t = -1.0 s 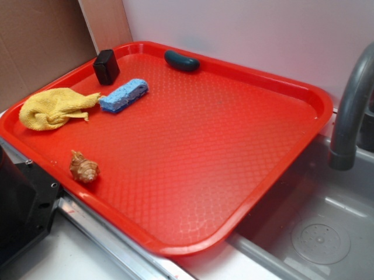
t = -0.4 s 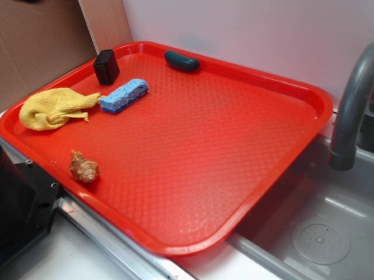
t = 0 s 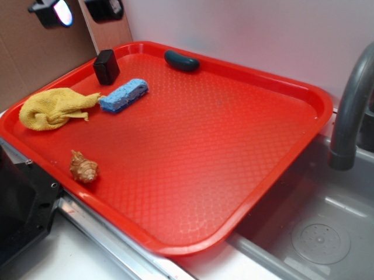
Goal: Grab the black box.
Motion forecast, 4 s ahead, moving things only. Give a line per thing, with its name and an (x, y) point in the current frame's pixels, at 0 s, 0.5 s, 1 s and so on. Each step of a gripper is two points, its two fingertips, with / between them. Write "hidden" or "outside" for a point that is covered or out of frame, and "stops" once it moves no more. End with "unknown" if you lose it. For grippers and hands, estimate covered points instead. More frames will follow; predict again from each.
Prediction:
black box: (106, 67) (106, 67) (106, 67) (106, 67) (106, 67) (106, 67) (105, 68) (101, 76) (96, 89)
robot's right gripper: (66, 20)/(107, 15) (76, 27)/(116, 21) (76, 27)/(116, 22) (86, 44)/(124, 38) (97, 63)/(131, 59) (100, 62)/(134, 60) (108, 66)/(135, 65) (110, 74)/(130, 74) (104, 87)/(125, 87)

